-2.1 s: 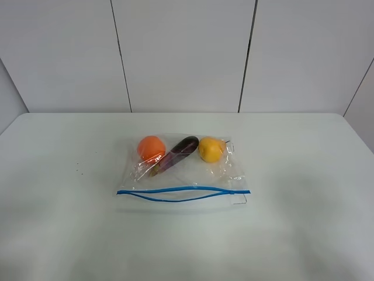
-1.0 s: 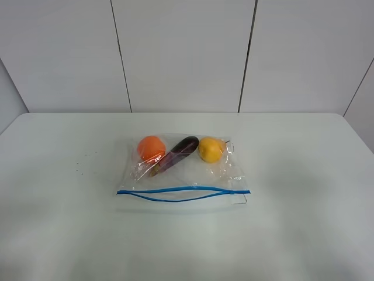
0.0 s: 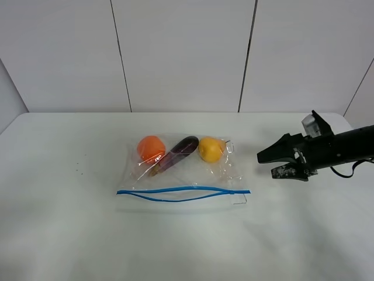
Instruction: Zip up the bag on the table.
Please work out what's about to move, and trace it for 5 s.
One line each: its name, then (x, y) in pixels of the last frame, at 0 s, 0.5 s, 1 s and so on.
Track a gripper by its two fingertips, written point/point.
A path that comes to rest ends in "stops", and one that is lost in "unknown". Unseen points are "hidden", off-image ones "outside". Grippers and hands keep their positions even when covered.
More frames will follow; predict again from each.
clear zip bag of produce with blue zipper: (182, 169) (182, 169) (182, 169) (182, 168) (182, 168) (181, 167) (180, 165) (179, 161) stops
right gripper: (258, 158)/(272, 174) (250, 171)/(261, 187) (238, 172)/(249, 187) (233, 170)/(244, 186) (228, 169)/(240, 185) (225, 170)/(237, 186) (227, 172)/(236, 184) (229, 175)/(235, 182) stops

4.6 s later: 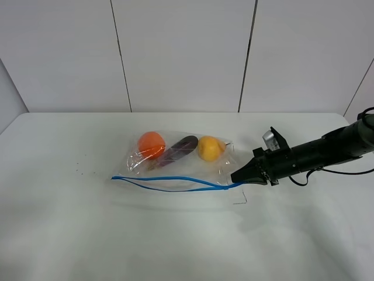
left gripper: outside outside outside outside outside outside (75, 36)/(114, 99) (141, 79)/(162, 131) (206, 122)/(210, 163) (223, 135)/(222, 171) (225, 139)/(225, 166)
right gripper: (231, 177)/(235, 182) (230, 177)/(234, 181) (230, 172)/(234, 177) (232, 166)/(236, 171) (234, 163)/(237, 169) stops

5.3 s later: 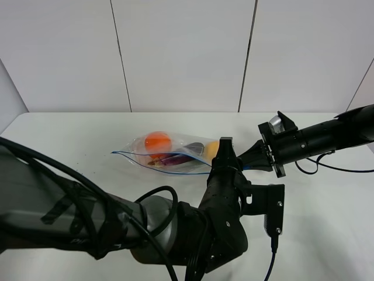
left gripper: (226, 138)/(226, 158) (224, 137)/(224, 150) (224, 139)/(224, 144) (223, 141)/(223, 145) (221, 141)/(221, 145) (219, 140)/(219, 144) (205, 139)/(205, 143) (176, 139)/(176, 143) (141, 136)/(141, 140) (106, 133)/(106, 137) (96, 131)/(102, 151)

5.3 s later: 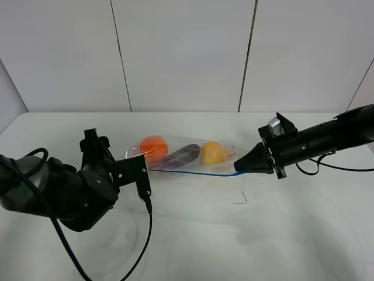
left gripper: (90, 130)/(100, 160) (90, 129)/(100, 163) (93, 139)/(105, 173) (53, 129)/(76, 160) (7, 123)/(44, 159) (0, 145)/(26, 177) outside outside outside outside outside

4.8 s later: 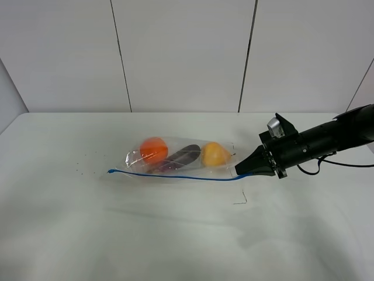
clear zip bag of produce with blue zipper: (178, 159) (178, 159) (180, 164) (182, 169) (182, 171) (183, 174) stops
right gripper: (235, 170)/(238, 174) (235, 170)/(239, 175) (233, 166)/(241, 177) (230, 163)/(244, 180) (235, 166)/(255, 179) (270, 159)/(301, 159) (308, 152)/(340, 154) (341, 152)/(367, 161) (359, 184)/(373, 192) outside outside

